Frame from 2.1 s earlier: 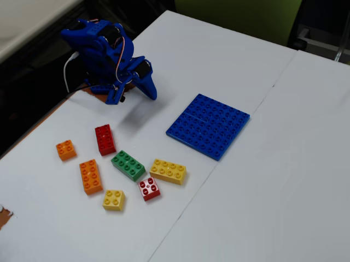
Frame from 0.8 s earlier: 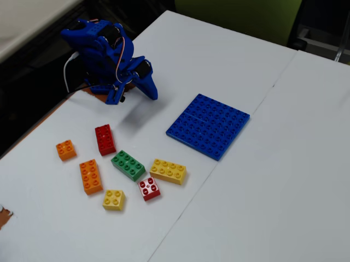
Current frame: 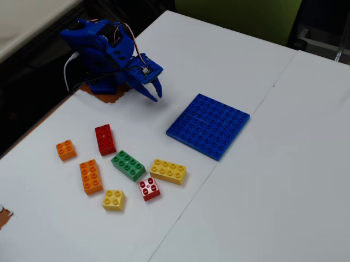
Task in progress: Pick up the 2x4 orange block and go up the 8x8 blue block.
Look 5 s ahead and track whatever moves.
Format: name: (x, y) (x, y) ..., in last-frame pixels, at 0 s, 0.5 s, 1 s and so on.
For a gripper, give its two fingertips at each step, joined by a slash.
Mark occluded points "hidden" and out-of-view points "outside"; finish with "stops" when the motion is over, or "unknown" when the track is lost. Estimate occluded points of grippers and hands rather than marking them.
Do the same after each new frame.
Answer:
orange 2x4 block: (91, 177) (91, 177) (91, 177) (91, 177) (91, 177) (91, 177) (91, 177) (91, 177) (87, 166) (83, 153) (103, 101)
gripper: (157, 101)/(159, 99) (140, 98)/(154, 90) (117, 127)/(144, 112) (97, 147)/(136, 135) (90, 149)/(129, 136) (74, 174)/(116, 162) (69, 186)/(107, 174) (74, 185)/(103, 176) (81, 181)/(98, 175) (79, 168)/(92, 162) (81, 119)/(96, 113)

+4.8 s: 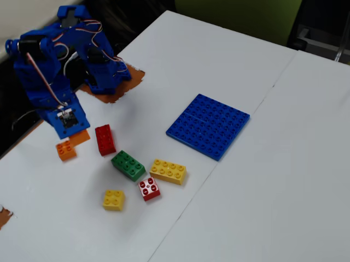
orange 2x4 block: (74, 126) (147, 64) (191, 37) (194, 64) (197, 91) (199, 101) (201, 99) (205, 100) (208, 102) stops
gripper: (67, 133)/(82, 127) (131, 76)/(146, 70) (215, 55)/(225, 44) (210, 81)/(220, 72) (201, 106)/(209, 97) (190, 110)/(198, 101) (191, 108)/(199, 100) (195, 107)/(204, 99) (200, 109)/(209, 100) stops

